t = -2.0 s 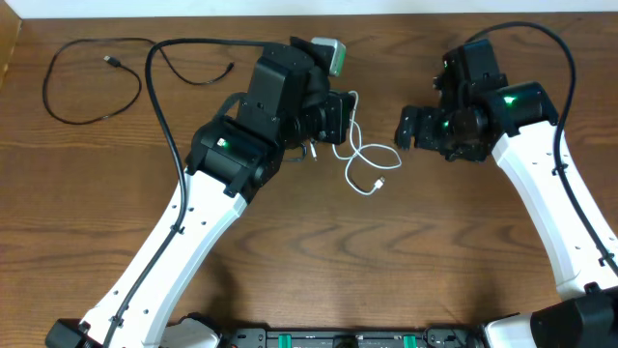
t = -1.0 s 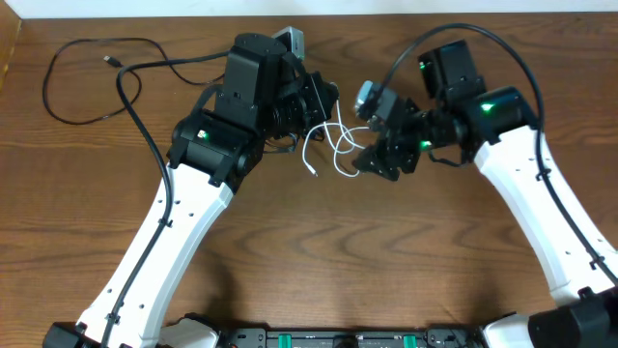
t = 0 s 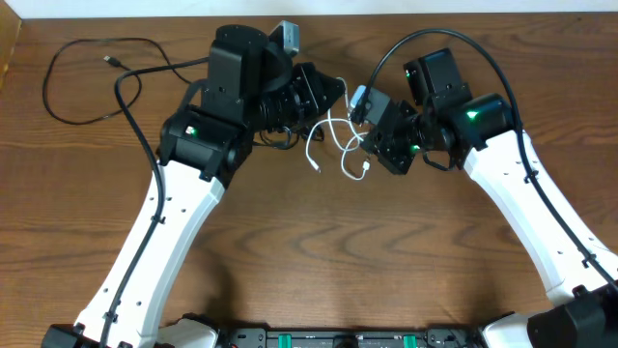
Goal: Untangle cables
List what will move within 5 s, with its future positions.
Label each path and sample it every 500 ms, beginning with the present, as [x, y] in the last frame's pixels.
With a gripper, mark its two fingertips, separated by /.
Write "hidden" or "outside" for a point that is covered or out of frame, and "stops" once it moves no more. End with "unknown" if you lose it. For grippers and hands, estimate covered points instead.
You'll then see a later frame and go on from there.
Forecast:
white cable: [341, 133] [348, 132] [361, 141] [358, 150] [362, 155] [350, 148] [355, 156] [356, 156] [356, 155] [361, 159] [311, 102]
robot's left gripper: [339, 88]/[341, 88] [299, 121]/[321, 112] [306, 118]/[330, 109] [323, 116]/[343, 101] [319, 110]/[340, 113] [345, 115]/[363, 131] [333, 102]/[351, 117] [344, 109]/[356, 120] [350, 114]/[354, 118] [354, 107]/[355, 108] [305, 56]/[307, 56]
robot's right gripper: [363, 145]/[363, 145] [358, 126]/[358, 126] [371, 112]/[371, 112] [367, 114]/[367, 114] [365, 116]/[365, 116] [360, 117]/[360, 117] [358, 124]/[358, 124] [356, 126]/[356, 126] [355, 128]/[355, 128] [355, 129]/[389, 126] [381, 132]/[428, 133]

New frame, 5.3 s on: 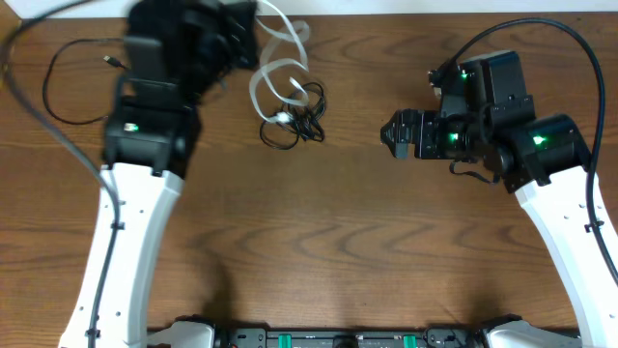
white cable: [281, 68] [209, 32] [190, 42] [188, 45] [165, 64] [133, 100] [96, 138] [86, 152] [81, 159] [79, 165] hidden
robot's left gripper: outside outside outside outside [121, 40]/[122, 39] [89, 110]/[90, 108] [54, 158]/[55, 157] [28, 190]/[46, 161] [65, 165]/[77, 142] [81, 160]/[98, 141] [90, 170]/[95, 165]

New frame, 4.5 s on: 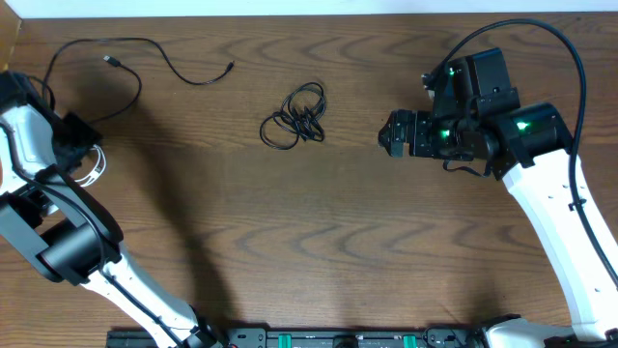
white cable: [79, 165] hidden [43, 152] [27, 147] [19, 144] stops
tangled black cable: [297, 118] [297, 118] [297, 118] [297, 118] [297, 118] [297, 118] [297, 118] [297, 118] [300, 119] [306, 129] [330, 135]
robot's left gripper: [81, 162]/[98, 144] [89, 169]/[93, 166] [57, 165]/[58, 164] outside/[2, 145] [12, 163]/[39, 135] [71, 89]/[102, 66] [246, 118]/[277, 103] [266, 132]/[293, 120] [281, 124]/[283, 123] [307, 107]/[309, 106] [342, 107]/[344, 106]
robot's right gripper: [381, 136]/[428, 140] [381, 136]/[428, 140] [381, 134]/[428, 140] [381, 133]/[428, 140] [379, 134]/[425, 141] [376, 141]/[421, 150] [378, 152]/[424, 161] [379, 155]/[425, 164] [379, 155]/[425, 164] [375, 147]/[420, 156] [367, 139]/[410, 148]

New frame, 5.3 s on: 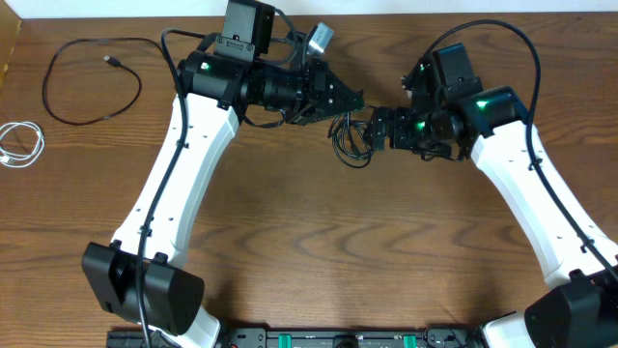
tangled black cable: [353, 137] [376, 141] [384, 154] [355, 152] [376, 164] [371, 166] [363, 134] [346, 155] [384, 159] [391, 157] [372, 162]
robot's left gripper: [361, 105]/[362, 104] [368, 109]/[369, 108] [287, 136]/[288, 135] [246, 140]/[248, 139] [235, 150]/[256, 141] [249, 143]/[271, 134] [284, 130]/[304, 121] [292, 141]/[312, 134] [283, 137]/[304, 129] [283, 135]/[305, 127] [329, 119]/[348, 114]
robot's right gripper: [366, 136]/[411, 142] [403, 143]/[404, 143] [451, 150]/[451, 150] [404, 143]/[404, 143] [395, 145]/[395, 145] [379, 134]/[379, 134] [376, 95]/[376, 95] [366, 91]/[366, 91] [471, 110]/[471, 110] [397, 93]/[397, 93] [370, 105]/[370, 105]

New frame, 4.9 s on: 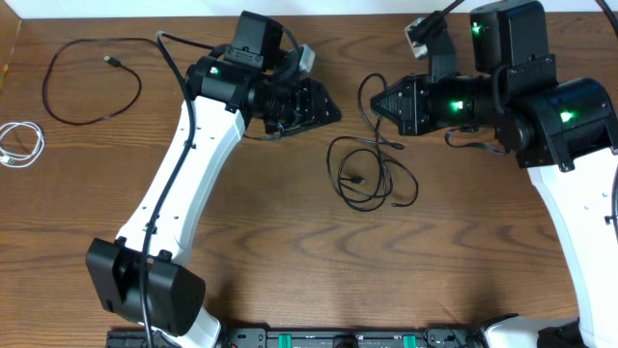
tangled black cable: [371, 162] [378, 162] [378, 156] [378, 150] [382, 145] [384, 145] [380, 141] [357, 145] [307, 151] [344, 160] [328, 159]
robot's left gripper: [323, 121]/[343, 115] [318, 128]/[338, 121] [309, 133]/[329, 125] [332, 143]/[359, 139] [332, 148]/[354, 145] [313, 154]/[329, 153] [241, 160]/[243, 160] [234, 99]/[237, 98] [284, 82]/[286, 82] [327, 86]/[328, 86] [320, 81]/[322, 81]
robot's right gripper: [372, 104]/[372, 104] [409, 105]/[409, 105] [413, 89]/[413, 89] [388, 71]/[388, 71] [411, 58]/[411, 58] [424, 63]/[424, 63] [518, 81]/[518, 81] [528, 85]/[532, 88] [471, 93]/[519, 108] [406, 110]/[452, 104] [349, 131]/[384, 106]

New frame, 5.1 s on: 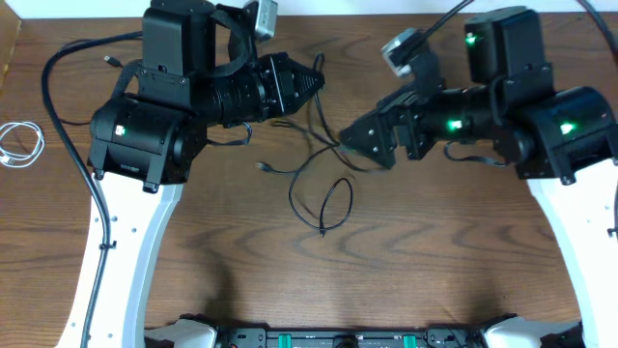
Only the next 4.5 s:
tangled black cable: [322, 158] [330, 158] [332, 158] [331, 158] [328, 160] [328, 163] [315, 175] [281, 174] [236, 179] [192, 185]
robot's left gripper: [320, 78]/[322, 78] [321, 71]/[323, 70] [312, 75]/[321, 69] [298, 82]/[324, 69] [313, 78]/[329, 69] [317, 78]/[319, 77] [263, 114]/[265, 113] [156, 124]/[157, 122] [84, 153]/[85, 152] [53, 167]/[54, 166]
robot's right gripper: [340, 137]/[374, 110] [324, 130]/[337, 117] [326, 118]/[326, 118] [328, 119]/[328, 119] [319, 126]/[319, 126] [317, 131]/[326, 124] [343, 136]/[392, 116] [354, 132]/[405, 114] stops

